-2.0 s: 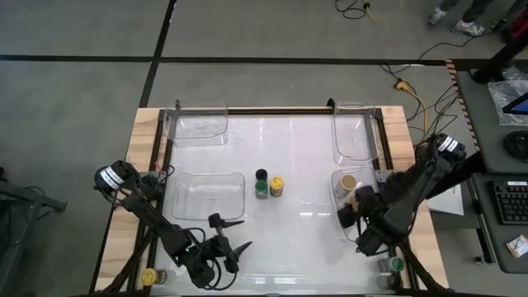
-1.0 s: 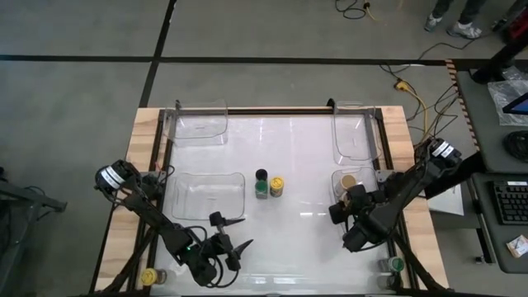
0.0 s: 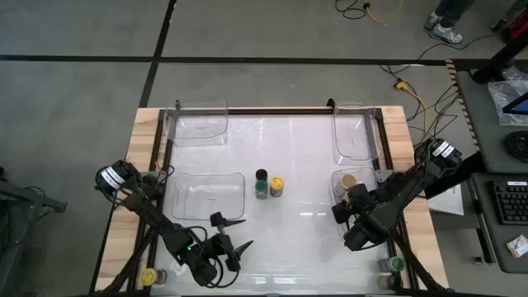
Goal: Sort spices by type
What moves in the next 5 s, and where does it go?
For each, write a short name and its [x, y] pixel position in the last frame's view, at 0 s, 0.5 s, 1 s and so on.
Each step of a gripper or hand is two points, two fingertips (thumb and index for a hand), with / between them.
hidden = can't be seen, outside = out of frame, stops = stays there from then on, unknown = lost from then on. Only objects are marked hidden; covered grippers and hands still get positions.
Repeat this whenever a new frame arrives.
yellow-lidded spice jar: [276, 186] [276, 186] [276, 186] [276, 186] [276, 186] [276, 186] [276, 186] [275, 191] [268, 211] [261, 231] [252, 237]
robot's left gripper: [246, 221]/[253, 240] [246, 221]/[253, 240] [247, 223]/[253, 242] [249, 226]/[254, 246] [236, 220]/[238, 241] [234, 227]/[237, 249] [236, 226]/[238, 247] [237, 220]/[241, 241] [238, 218]/[242, 239] [241, 227]/[244, 249] [234, 242]/[233, 265]
robot's right gripper: [344, 201]/[362, 194] [345, 200]/[363, 192] [335, 200]/[352, 189] [305, 222]/[314, 203] [286, 209]/[292, 193] [279, 197]/[287, 182] [272, 192]/[280, 178] [272, 188]/[277, 179] [274, 211]/[278, 200] [257, 237]/[260, 226] [243, 248]/[245, 234]

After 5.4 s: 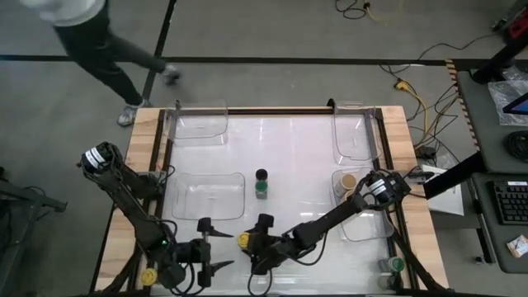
yellow-lidded spice jar: [246, 243] [246, 243] [246, 243] [246, 243] [245, 243] [245, 243] [245, 242] [246, 243] [246, 241] [239, 226] [227, 206]
robot's left gripper: [234, 238]/[234, 261] [239, 234]/[240, 256] [247, 236]/[249, 257] [251, 232]/[254, 252] [249, 231]/[253, 251] [248, 231]/[252, 250] [248, 232]/[251, 247] [249, 233]/[251, 247] [253, 236]/[255, 251] [246, 217]/[250, 232] [227, 194]/[234, 207]
robot's right gripper: [242, 249]/[245, 233] [250, 257]/[252, 234] [255, 258]/[257, 235] [256, 261]/[258, 238] [257, 261]/[259, 238] [257, 261]/[259, 239] [257, 261]/[259, 239] [257, 261]/[259, 239] [264, 264]/[265, 240] [273, 266]/[275, 240] [270, 262]/[273, 238]

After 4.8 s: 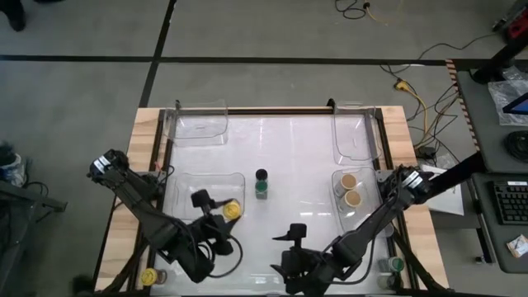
yellow-lidded spice jar: [232, 213] [220, 196] [224, 194] [228, 192] [232, 190] stops
hand on the right: outside [76, 223]/[83, 229] [126, 147]/[128, 155] [167, 86]/[164, 95] outside outside outside outside outside outside outside
robot's left gripper: [234, 201]/[240, 215] [221, 186]/[228, 198] [225, 183]/[231, 194] [231, 181]/[235, 193] [234, 177]/[238, 188] [237, 178]/[241, 189] [236, 178]/[241, 188] [236, 178]/[241, 189] [236, 177]/[242, 190] [228, 174]/[234, 189] [218, 180]/[224, 198]

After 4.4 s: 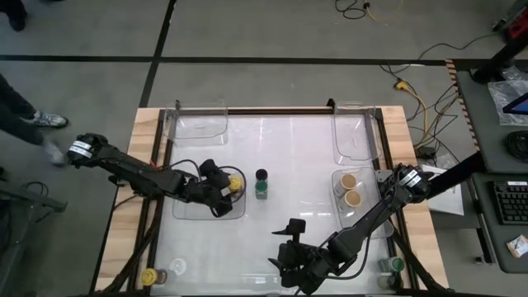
hand on the right: outside outside [24, 43]/[31, 46] [39, 53]/[46, 56] [31, 78]/[40, 82] [51, 66]/[59, 71] [71, 54]/[78, 60] outside outside outside outside
robot's left gripper: [231, 175]/[237, 190] [219, 177]/[225, 195] [205, 189]/[210, 206] [182, 190]/[189, 205] [179, 194]/[186, 207] [197, 192]/[202, 207] [207, 233]/[205, 252] [194, 269]/[192, 289] [166, 269]/[171, 287] [148, 270]/[155, 287] [142, 266]/[150, 283]

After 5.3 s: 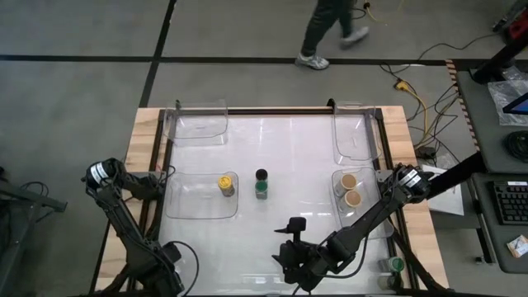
yellow-lidded spice jar: hidden hidden hidden hidden hidden hidden [208, 242] [219, 244] [224, 245] stops
robot's left gripper: [141, 267]/[149, 283] [142, 268]/[149, 285] [144, 271]/[151, 288] [143, 272]/[150, 288] [146, 273]/[150, 287] [150, 269]/[153, 285] [201, 240]/[197, 255] [219, 237]/[209, 243] [230, 249]/[218, 250] [231, 248]/[217, 250] [229, 244]/[216, 246]

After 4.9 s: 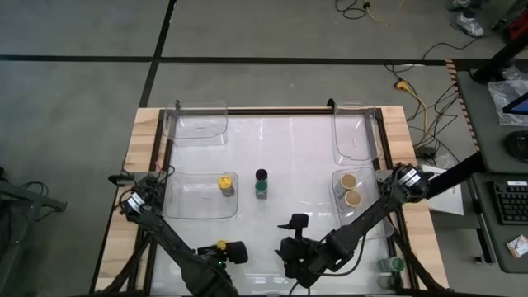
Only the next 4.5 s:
yellow-lidded spice jar: [223, 247] [223, 246] [223, 246] [219, 249] [214, 251] [212, 248] [211, 246] [214, 243] [212, 240] [211, 239]
robot's left gripper: [230, 245]/[217, 247] [230, 243]/[217, 245] [232, 243]/[217, 246] [222, 243]/[209, 257] [220, 250]/[219, 269] [219, 245]/[228, 260] [209, 243]/[218, 259] [196, 236]/[206, 250] [182, 233]/[194, 246] [201, 241]/[205, 260]

